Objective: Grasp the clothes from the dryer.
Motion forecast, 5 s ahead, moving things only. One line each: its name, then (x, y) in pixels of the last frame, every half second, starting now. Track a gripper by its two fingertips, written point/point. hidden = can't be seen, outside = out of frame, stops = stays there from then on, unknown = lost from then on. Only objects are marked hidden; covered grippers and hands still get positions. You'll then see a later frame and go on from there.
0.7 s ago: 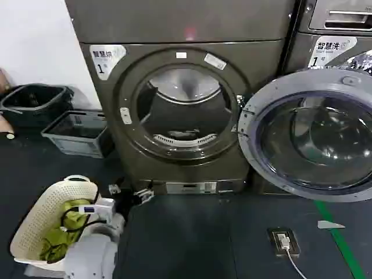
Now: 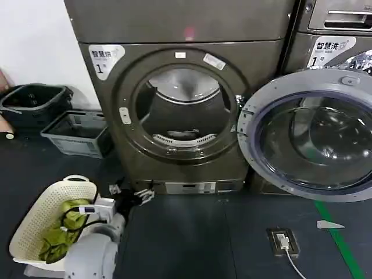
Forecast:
dark gray garment: (181, 134) (173, 134) (166, 135) (161, 135) (157, 136) (158, 140) (157, 146) (155, 153) (153, 160) (150, 169) (146, 180)

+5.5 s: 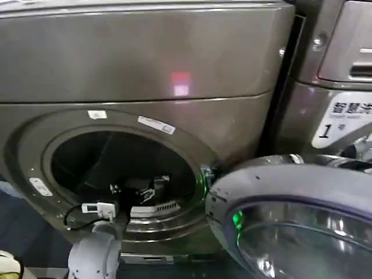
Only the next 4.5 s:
dark gray garment: (144, 191) (144, 191) (144, 191) (144, 192) (144, 192) (144, 192) (146, 190) (149, 187) (156, 180) (159, 182)
robot's left gripper: (129, 179)/(151, 181) (133, 166)/(153, 173) (145, 150)/(155, 168) (156, 157)/(153, 176) (156, 174)/(152, 192) (154, 181)/(150, 199) (152, 191)/(152, 193) (156, 190)/(156, 190) (167, 151)/(167, 151) (155, 133)/(155, 133)

